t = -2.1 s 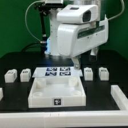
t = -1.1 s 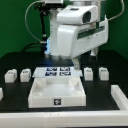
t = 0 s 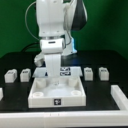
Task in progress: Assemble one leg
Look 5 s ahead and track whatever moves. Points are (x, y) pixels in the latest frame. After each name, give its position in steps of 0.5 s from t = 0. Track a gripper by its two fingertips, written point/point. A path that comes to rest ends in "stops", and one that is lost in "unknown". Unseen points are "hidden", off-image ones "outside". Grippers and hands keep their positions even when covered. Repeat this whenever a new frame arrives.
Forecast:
white square tabletop: (57, 91) (57, 91) (57, 91) (63, 92) (77, 95) (89, 98) (88, 99) (87, 100) stops
gripper: (56, 85)/(56, 79) (55, 85)/(55, 82) (55, 83)/(55, 83) (56, 83)/(56, 83) (81, 88)/(81, 88) (85, 91)/(84, 90) (82, 92)/(81, 89) (82, 94)/(80, 87) (83, 92)/(82, 85) (95, 74)/(101, 69) (97, 72)/(111, 68)

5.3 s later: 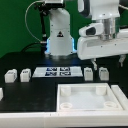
white table leg with tags: (104, 74) (104, 74) (104, 74) (104, 74) (104, 74) (106, 73) (106, 68) (106, 61) (106, 54) (110, 51) (115, 63)
gripper: (100, 69)/(118, 66) (99, 70)/(117, 67) (97, 69)/(115, 69) (97, 70)/(115, 71) (99, 73)/(116, 74) (101, 74)/(113, 75) (103, 74)/(111, 75) (99, 65)/(108, 64) (102, 54)/(112, 53) (105, 48)/(116, 47) (108, 51)/(119, 50)

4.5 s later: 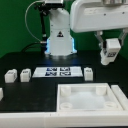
white table leg with tags: (110, 51) (115, 63) (118, 71) (113, 77) (109, 85) (113, 87) (114, 90) (113, 92) stops
gripper: (105, 48)/(116, 47) (108, 51)/(119, 50) (112, 64)/(123, 63) (103, 70)/(114, 69) (103, 77)/(114, 76) (107, 80)/(118, 79) (108, 84)/(119, 82) (104, 86)/(122, 83) (101, 86)/(125, 83) (103, 84)/(127, 80) (103, 87)/(127, 82)

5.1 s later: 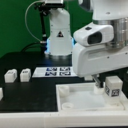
white square tabletop: (87, 99) (87, 99) (90, 98) (90, 99) stops
gripper: (103, 87)/(126, 82) (105, 88)/(125, 83) (109, 87)/(121, 86) (109, 87)/(120, 89) (112, 87)/(121, 90) (106, 85)/outside (105, 89)/outside (108, 89)/outside (110, 88)/(122, 89) (106, 88)/(114, 91) (105, 88)/outside

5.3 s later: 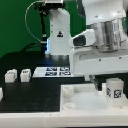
white table leg with tags: (115, 93) (113, 93) (112, 93) (113, 94) (114, 94) (114, 94) stops
gripper: (103, 90)/outside (104, 91)/(122, 87) (106, 89)/(118, 90) (108, 86)/(113, 90) (107, 86)/(124, 91) (104, 88)/outside (105, 89)/(127, 87) (110, 86)/(120, 89) (116, 85)/(120, 90) (116, 85)/(119, 92) (108, 85)/(127, 93)

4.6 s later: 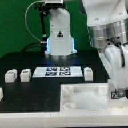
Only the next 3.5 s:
gripper: (115, 84)/(120, 93) (106, 86)/(127, 93) (99, 91)/(127, 91) (108, 90)/(119, 92) (108, 90)/(113, 94) (112, 88)/(111, 93) (112, 88)/(108, 94) (120, 73)/(115, 82)

